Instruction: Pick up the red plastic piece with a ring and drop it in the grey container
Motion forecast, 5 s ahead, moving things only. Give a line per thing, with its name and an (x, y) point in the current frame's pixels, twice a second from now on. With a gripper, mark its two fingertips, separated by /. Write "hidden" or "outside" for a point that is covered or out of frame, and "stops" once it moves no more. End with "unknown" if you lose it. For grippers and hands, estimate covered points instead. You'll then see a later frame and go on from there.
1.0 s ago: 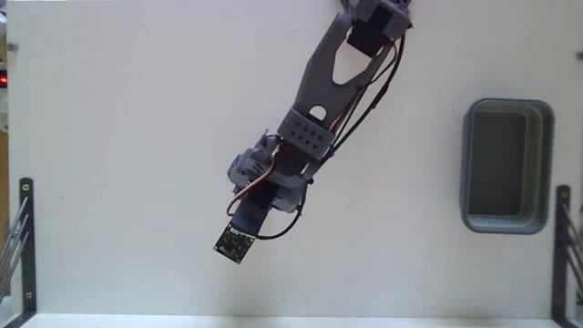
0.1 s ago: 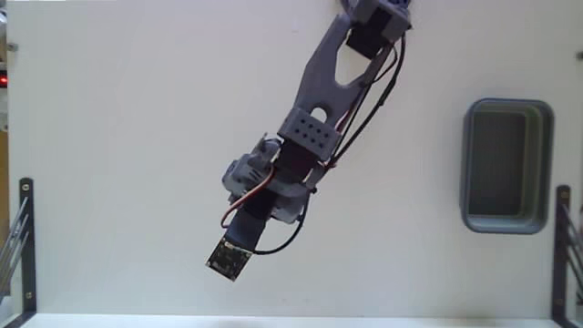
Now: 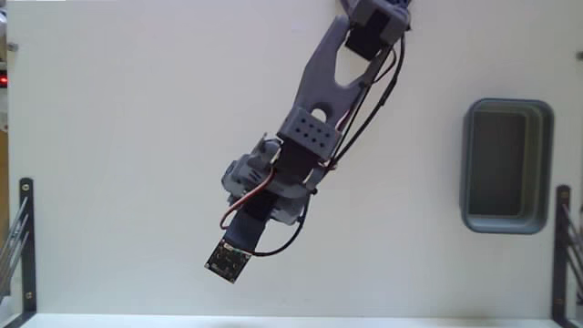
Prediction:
red plastic piece with ring: hidden hidden hidden hidden (373, 229) hidden (519, 181) hidden hidden hidden (510, 160)
gripper: (256, 215)/(256, 215) (255, 219)/(255, 219) (262, 223)/(262, 223) (312, 236)/(312, 236) (382, 238)/(382, 238) (453, 226)/(453, 226) (506, 196)/(506, 196) (534, 181)/(534, 181) (536, 180)/(535, 179) (539, 178)/(485, 109) (539, 178)/(485, 109)

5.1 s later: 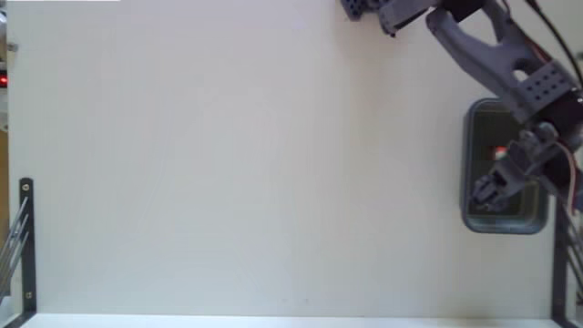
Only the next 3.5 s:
red plastic piece with ring: (510, 160) (493, 156) (493, 156) hidden hidden hidden (493, 156) (493, 156)
gripper: (539, 178)/(485, 109) (539, 178)/(485, 109) (535, 174)/(481, 105) (506, 175)/(461, 102) (468, 169)/(436, 92) (431, 156)/(414, 77) (406, 141)/(400, 64) (396, 134)/(395, 59)

